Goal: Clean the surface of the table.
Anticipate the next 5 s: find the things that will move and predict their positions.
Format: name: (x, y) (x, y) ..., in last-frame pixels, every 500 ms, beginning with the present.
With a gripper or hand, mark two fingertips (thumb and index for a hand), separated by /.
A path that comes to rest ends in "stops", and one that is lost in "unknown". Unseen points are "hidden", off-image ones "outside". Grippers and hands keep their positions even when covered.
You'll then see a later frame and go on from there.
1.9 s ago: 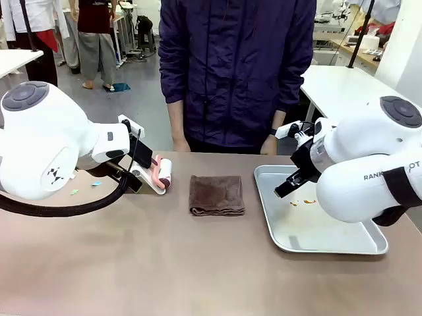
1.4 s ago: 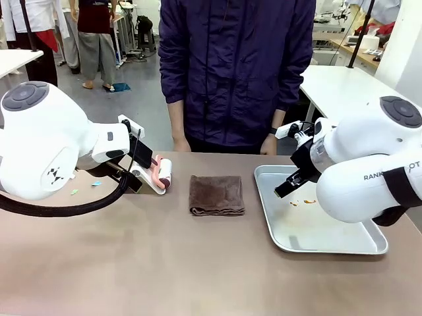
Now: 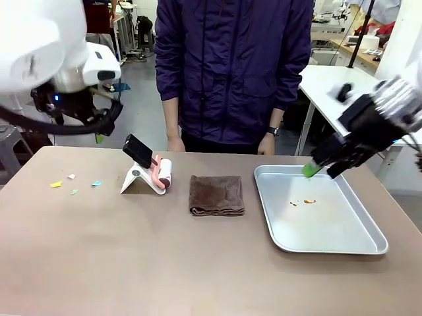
robot's left gripper: (100, 141)/(64, 127) (107, 143)/(71, 128) (105, 143)/(69, 129) (105, 143)/(69, 129) (112, 150)/(79, 142) (90, 152)/(67, 171) (71, 135)/(60, 171) (72, 128)/(65, 164) (72, 129)/(63, 166) (71, 128)/(63, 164) (85, 93)/(77, 129)
robot's right gripper: (328, 176)/(304, 174) (339, 175)/(313, 171) (336, 174)/(310, 170) (336, 174)/(310, 170) (338, 176)/(314, 168) (382, 159)/(371, 121) (403, 182)/(392, 144) (403, 183)/(392, 146) (403, 183)/(392, 145) (403, 183)/(391, 145) (339, 161)/(323, 126)

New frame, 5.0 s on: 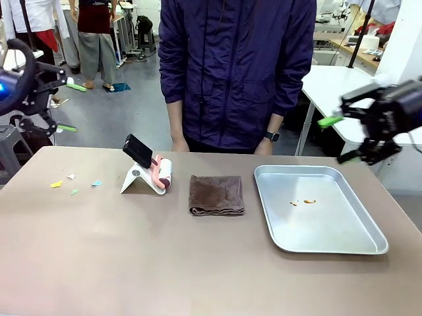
robot's left gripper: (85, 93)/(77, 129) (116, 103)/(102, 132) (132, 128)/(112, 149) (130, 133)/(109, 153) (132, 135)/(111, 154) (140, 135)/(119, 154) (149, 137)/(129, 156) (147, 140)/(127, 158) (150, 143)/(130, 159) (148, 149)/(136, 159) (146, 149)/(138, 155)
robot's right gripper: (339, 161)/(323, 126) (271, 174)/(246, 149) (250, 186)/(224, 169) (249, 187)/(222, 170) (246, 187)/(220, 171) (240, 189)/(214, 178) (243, 190)/(215, 184) (240, 193)/(213, 189) (243, 196)/(216, 193) (235, 199)/(222, 198) (231, 198)/(228, 198)

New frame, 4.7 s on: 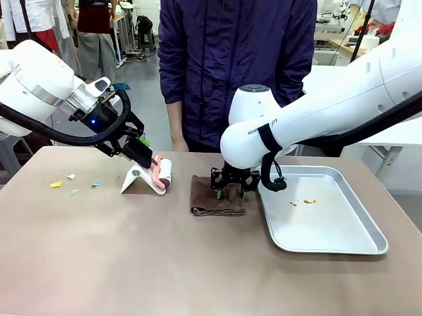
pink lint roller with black handle: (150, 165) (152, 164) (153, 163) (143, 157) (132, 150) (86, 152) (44, 162) (36, 175) (33, 180) stops
brown folded towel: (218, 196) (218, 196) (219, 196) (222, 181) (224, 163) (257, 159) (343, 199) (353, 202) stops
hand on the right: outside outside outside outside outside (255, 155)/(260, 162) (254, 153)/(259, 161) (255, 154)/(261, 162) (256, 155)/(261, 163) (255, 151)/(258, 158) (253, 131)/(252, 141)
robot's left gripper: (143, 154)/(142, 155) (143, 152)/(142, 153) (145, 149)/(141, 153) (145, 146)/(140, 150) (127, 136)/(124, 142) (62, 141)/(62, 150) (20, 158)/(22, 165) (11, 174)/(13, 181) stops
robot's right gripper: (234, 199)/(226, 199) (230, 197)/(227, 197) (229, 197)/(227, 197) (229, 195)/(227, 195) (229, 163)/(227, 161) (261, 144)/(261, 141) (351, 185)/(352, 181) (363, 191)/(364, 187) stops

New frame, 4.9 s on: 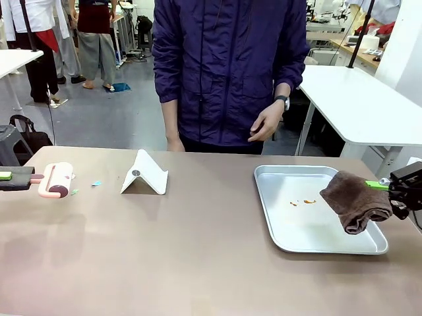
brown folded towel: (355, 201) (355, 201) (355, 200) (353, 191) (340, 186) (325, 195) (308, 198) (293, 199) (288, 199) (303, 199) (319, 199)
hand on the left: (185, 157)/(179, 165) (183, 157)/(177, 165) (182, 157)/(176, 165) (181, 157)/(175, 165) (182, 157)/(176, 165) (181, 157)/(176, 165) (178, 158)/(172, 166) (172, 161)/(166, 168) (167, 167)/(162, 174) (171, 162)/(166, 170) (175, 158)/(170, 166)
hand on the right: (251, 131)/(248, 140) (261, 131)/(267, 143) (272, 131)/(287, 146) (278, 130)/(299, 147) (277, 131)/(298, 148) (274, 134)/(296, 151) (264, 142)/(278, 154) (254, 155)/(259, 160) (257, 160)/(261, 167) (255, 157)/(259, 163) (253, 154)/(258, 158)
robot's right gripper: (364, 189)/(365, 185) (364, 189)/(365, 185) (364, 189)/(365, 185) (361, 180)/(362, 177) (343, 178)/(341, 176) (323, 191)/(321, 190) (305, 195)/(303, 194) (281, 196)/(279, 195) (284, 198)/(282, 197) (301, 200)/(299, 199) (325, 201)/(323, 199)

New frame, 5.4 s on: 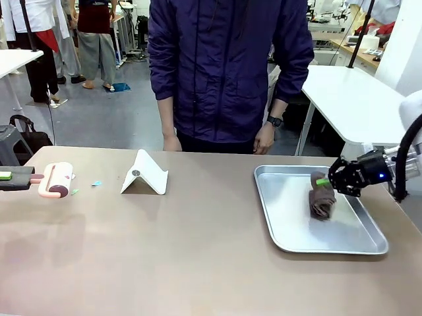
pink lint roller with black handle: (33, 180) (33, 180) (33, 180) (33, 180) (33, 180) (33, 180) (33, 180) (33, 180) (24, 176) (19, 175) (18, 180)
brown folded towel: (322, 196) (307, 174) (340, 161) (371, 180) (384, 188) stops
hand on the left: (181, 155)/(175, 163) (183, 153)/(177, 160) (184, 152)/(178, 159) (190, 152)/(184, 159) (192, 153)/(186, 160) (193, 155)/(187, 162) (191, 157)/(185, 165) stops
hand on the right: (255, 151)/(258, 155) (259, 153)/(264, 158) (261, 153)/(266, 160) (261, 154)/(266, 161) (261, 155)/(266, 162) (260, 155)/(266, 163) stops
robot's left gripper: (10, 177)/(11, 183) (10, 177)/(11, 183) (10, 177)/(11, 183) (10, 177)/(11, 183) (10, 177)/(11, 183) (10, 177)/(11, 183) (10, 177)/(11, 183) (10, 177)/(11, 183) (3, 174)/(3, 180) outside outside
robot's right gripper: (319, 189)/(317, 187) (308, 166)/(308, 163) (347, 149)/(349, 145) (395, 171)/(397, 167) (393, 175)/(395, 172) stops

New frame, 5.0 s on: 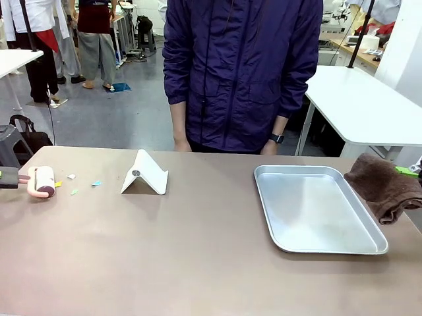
pink lint roller with black handle: (18, 180) (27, 178) (50, 174) (65, 172) (81, 170) (76, 163) (51, 147) (9, 158) (1, 166) (3, 166) (16, 177)
robot's left gripper: outside (10, 175)/(8, 180) (35, 170)/(33, 175) (52, 167)/(50, 171) (68, 164)/(66, 169) (74, 163)/(72, 168) (32, 142)/(33, 149) outside outside outside outside

